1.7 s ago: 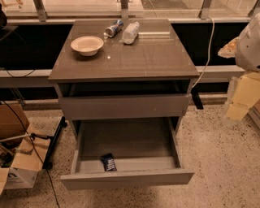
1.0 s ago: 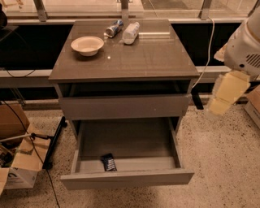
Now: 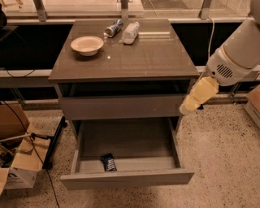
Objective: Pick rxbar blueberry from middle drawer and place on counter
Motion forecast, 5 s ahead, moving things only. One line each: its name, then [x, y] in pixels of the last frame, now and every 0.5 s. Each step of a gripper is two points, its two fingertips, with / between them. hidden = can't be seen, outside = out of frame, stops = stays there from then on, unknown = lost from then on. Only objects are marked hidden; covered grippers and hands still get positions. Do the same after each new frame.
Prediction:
robot gripper with yellow fingers: [182, 113]/[214, 72] [166, 116]/[198, 83] [156, 119]/[189, 91] [149, 121]/[183, 98] [142, 124]/[177, 104] [132, 128]/[170, 115] [125, 135]/[163, 124] [123, 136]/[161, 127] [116, 139]/[154, 135] [111, 141]/[149, 139] [108, 144]/[146, 143]

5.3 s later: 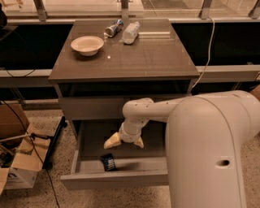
dark blue rxbar blueberry: [109, 163] [109, 163] [109, 163] [109, 163] [109, 163] [112, 164] [117, 164] [115, 164] [118, 162] [123, 158] [132, 152]
robot gripper with yellow fingers: [105, 147]/[143, 147] [102, 152]/[139, 153] [100, 156]/[135, 159] [98, 159]/[133, 164] [97, 162]/[132, 165] [104, 166]/[130, 166] [112, 168]/[128, 167] [109, 167]/[122, 167] [112, 161]/[126, 162] [119, 154]/[130, 158] [128, 146]/[139, 151]

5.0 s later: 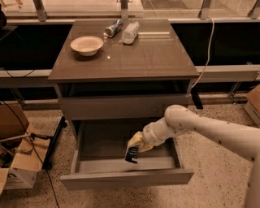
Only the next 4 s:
dark blue rxbar blueberry: [132, 152] [149, 136] [166, 111] [174, 80] [175, 56] [169, 56] [161, 51] [155, 50] [152, 48]
robot gripper with yellow fingers: [128, 146]/[139, 151] [145, 131]/[155, 136] [161, 108]/[171, 112] [168, 77]/[179, 80] [170, 52]/[181, 55] [164, 52]/[175, 55] [156, 48]/[166, 50] [149, 46]/[160, 49] [147, 45]/[158, 48]

